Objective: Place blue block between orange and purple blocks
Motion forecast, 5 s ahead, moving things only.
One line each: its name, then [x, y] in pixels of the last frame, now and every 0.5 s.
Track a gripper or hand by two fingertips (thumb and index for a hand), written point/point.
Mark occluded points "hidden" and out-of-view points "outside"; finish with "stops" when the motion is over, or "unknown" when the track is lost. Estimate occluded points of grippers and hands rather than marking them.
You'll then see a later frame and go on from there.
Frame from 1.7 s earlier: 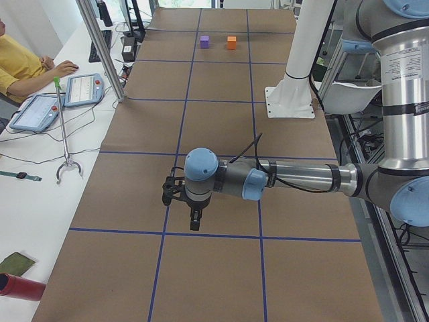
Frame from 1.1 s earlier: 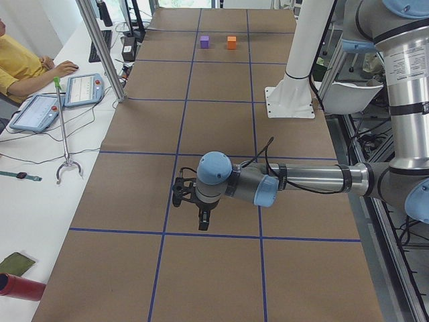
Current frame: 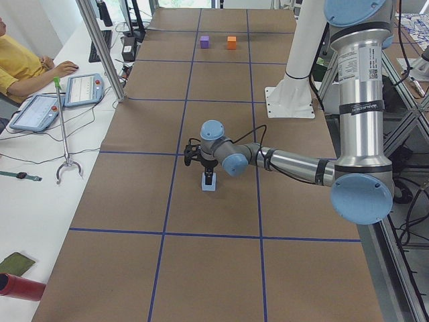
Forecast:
light blue block: [208, 182] [209, 181] [209, 179] [210, 173] [213, 132] [215, 95] [217, 83] [218, 75] stops
robot's left gripper: [208, 183]/[209, 166] [211, 188]/[212, 172] [208, 190]/[210, 174] [209, 182]/[210, 172] [208, 138]/[208, 128] [217, 96]/[215, 88] [218, 80]/[217, 74] [218, 78]/[217, 72] [218, 78]/[217, 71] [218, 70]/[217, 60] [215, 77]/[214, 66]
robot's right gripper: [223, 10]/[223, 6] [223, 10]/[223, 6] [223, 10]/[223, 7] [223, 11]/[223, 7] [223, 11]/[223, 8] [224, 12]/[223, 9] [226, 12]/[225, 11] [226, 14]/[225, 13] [225, 17]/[224, 16] [222, 21]/[221, 20] [212, 31]/[213, 29]

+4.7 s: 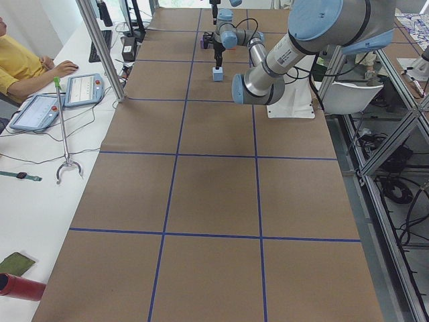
light blue block: [218, 74] [218, 74] hidden hidden hidden hidden hidden hidden hidden hidden [215, 32]
robot's left gripper: [217, 69]/[217, 59] [213, 88]/[212, 77] [212, 105]/[212, 93] [211, 109]/[212, 97] [211, 111]/[212, 99] [212, 111]/[212, 99] [212, 111]/[212, 99] [212, 111]/[212, 99] [212, 110]/[212, 98] stops
robot's right gripper: [216, 25]/[217, 24] [210, 40]/[212, 38] [213, 61]/[216, 57] [215, 69]/[218, 62] [219, 74]/[221, 67] [220, 76]/[220, 68] [221, 78]/[221, 70] [220, 78]/[220, 72] [217, 66]/[218, 61] [217, 40]/[217, 36] [219, 36]/[220, 32]

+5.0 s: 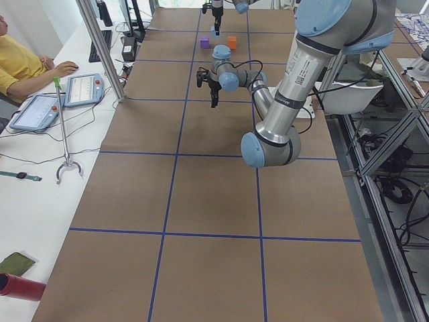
light blue block: [215, 32] [216, 37] [217, 42] stops
hand on the right: [70, 64]/[78, 67] [70, 64]/[78, 67] [70, 64]/[78, 67] [70, 64]/[78, 67] [70, 64]/[78, 67] [66, 63]/[75, 66] [58, 60]/[66, 62] [50, 56]/[58, 59] [47, 56]/[54, 58] stops
robot's left gripper: [213, 107]/[213, 95] [213, 107]/[213, 94] [213, 106]/[213, 94] [214, 105]/[213, 93] [214, 106]/[213, 94] [214, 106]/[213, 93] [214, 105]/[213, 93] [214, 105]/[213, 93] [213, 103]/[213, 91] [211, 111]/[214, 99] [197, 144]/[204, 129]
robot's right gripper: [219, 36]/[220, 32] [219, 41]/[220, 37] [222, 45]/[223, 41] [222, 45]/[223, 41] [221, 46]/[222, 42] [220, 45]/[221, 41] [220, 46]/[222, 40] [221, 44]/[223, 38] [219, 34]/[221, 29] [216, 22]/[218, 17] [213, 12]/[214, 7]

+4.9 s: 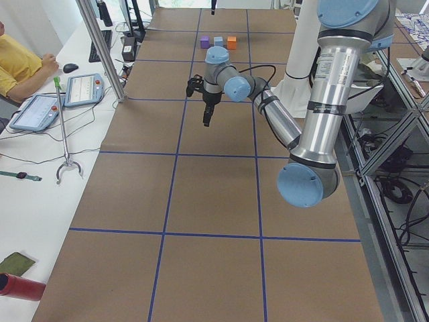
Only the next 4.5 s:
hand on the right: [47, 56]/[54, 58] [47, 56]/[54, 58] [47, 56]/[54, 58] [47, 56]/[54, 58] [47, 56]/[54, 58] [47, 56]/[55, 59] [50, 61]/[56, 65] [54, 69]/[59, 77] [57, 77]/[61, 89] [57, 74]/[63, 87]
robot's left gripper: [202, 134]/[208, 119] [184, 178]/[194, 160] [187, 193]/[196, 173] [189, 208]/[195, 187] [195, 224]/[200, 201] [201, 230]/[206, 207] [201, 230]/[205, 206] [200, 229]/[203, 205] [199, 227]/[202, 204] [198, 225]/[202, 202]

